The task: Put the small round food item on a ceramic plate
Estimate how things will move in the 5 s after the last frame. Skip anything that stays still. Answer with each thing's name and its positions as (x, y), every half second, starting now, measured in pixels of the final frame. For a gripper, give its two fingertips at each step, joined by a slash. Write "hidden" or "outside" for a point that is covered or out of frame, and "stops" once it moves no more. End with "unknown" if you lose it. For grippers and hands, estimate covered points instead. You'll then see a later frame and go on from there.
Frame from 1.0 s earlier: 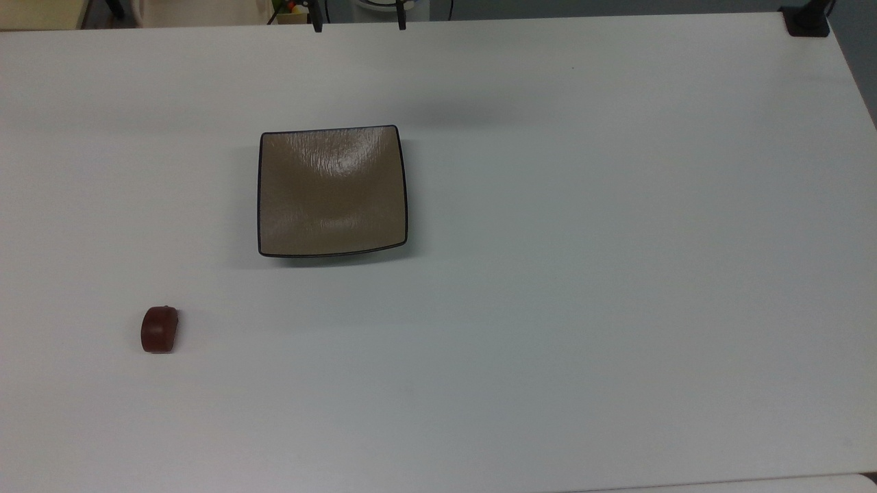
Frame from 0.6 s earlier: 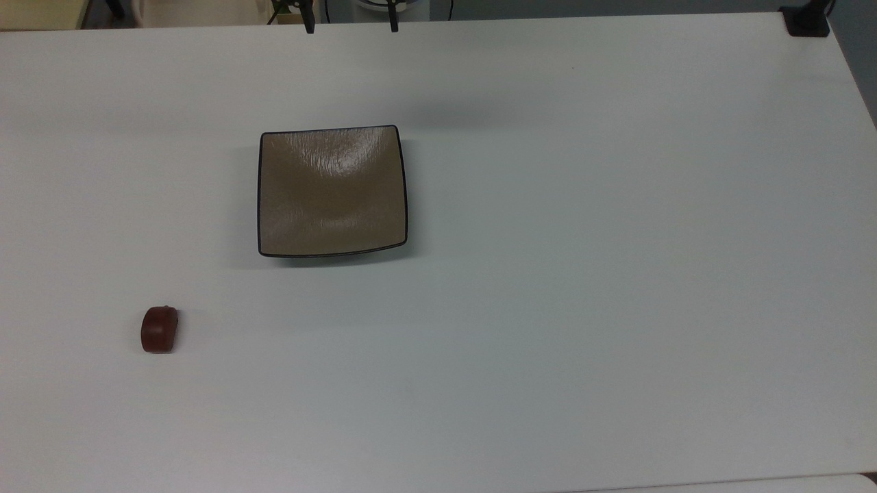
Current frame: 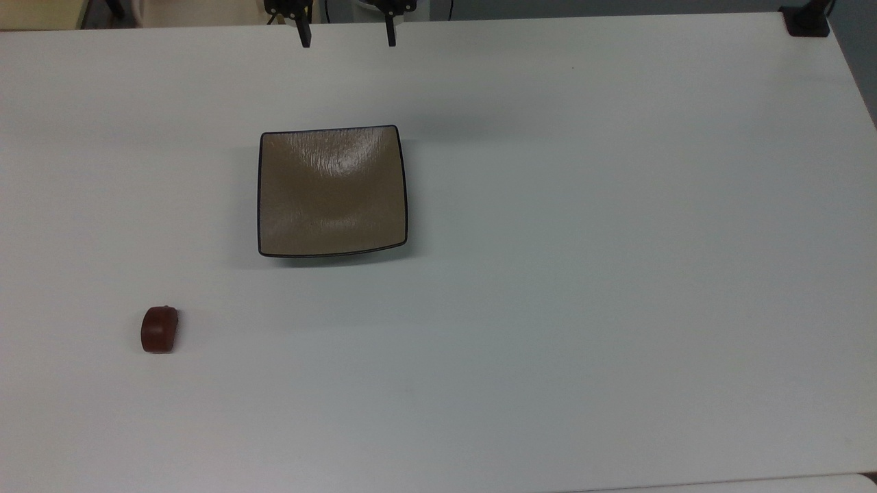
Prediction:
gripper: (309, 43)/(387, 41) (301, 70)/(377, 70) (219, 122)/(293, 131) (146, 195)/(217, 211) (107, 252)/(177, 269) (106, 284)/(173, 298) (122, 304)/(186, 317) (127, 320)/(190, 333) (132, 324)/(191, 335) (152, 334)/(176, 338) (144, 332)/(165, 335)

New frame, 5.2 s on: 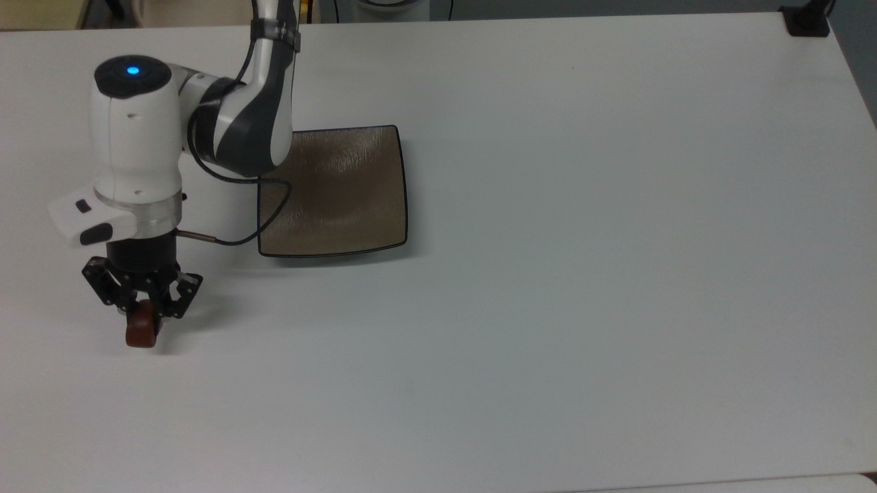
small dark red round food item: (143, 323) (147, 274) (192, 187) (272, 127) (315, 137) (329, 168) (336, 190) (339, 197) stops
gripper: (136, 328)/(158, 332) (139, 279)/(162, 282) (184, 192)/(207, 194) (266, 129)/(288, 128) (308, 134)/(329, 133) (323, 176)/(344, 175) (323, 198)/(343, 197) (323, 203)/(356, 201) (303, 193)/(365, 192) (280, 99)/(355, 96) (284, 19)/(365, 13)

